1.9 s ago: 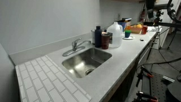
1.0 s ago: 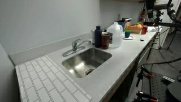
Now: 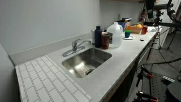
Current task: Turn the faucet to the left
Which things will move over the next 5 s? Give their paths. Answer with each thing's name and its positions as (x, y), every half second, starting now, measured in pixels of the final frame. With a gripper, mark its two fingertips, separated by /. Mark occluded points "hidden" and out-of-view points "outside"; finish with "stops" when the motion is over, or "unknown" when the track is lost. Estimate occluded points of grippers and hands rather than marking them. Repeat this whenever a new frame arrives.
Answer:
gripper: (151, 18)/(150, 18) (146, 18)/(145, 19) (143, 19)/(141, 19) (140, 19)/(138, 20) (125, 25)/(120, 26) (112, 28)/(106, 30) (104, 34)/(98, 36) (99, 36)/(93, 38) (99, 37)/(93, 39) (96, 41)/(90, 44) (94, 42)/(88, 44)

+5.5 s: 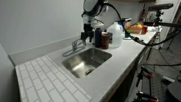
chrome faucet spout: (80, 44) (75, 45) (71, 46) (67, 46) (65, 46) (64, 45) (63, 45) stops
gripper: (90, 42)/(85, 45) (84, 44)/(78, 46) (79, 45)/(72, 48) (74, 46)/(66, 48) (70, 46)/(62, 48) (68, 46)/(60, 48) (64, 43)/(56, 45) (64, 36)/(55, 37) (72, 37)/(64, 38) (76, 41)/(69, 42) (78, 41)/(70, 42)

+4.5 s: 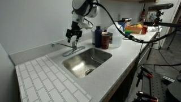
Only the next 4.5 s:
gripper: (77, 41)/(69, 42) (78, 41)/(71, 42) (78, 40)/(71, 42) (75, 37)/(69, 39) (80, 34)/(73, 36) (86, 32)/(79, 34) (87, 31)/(80, 32) stops

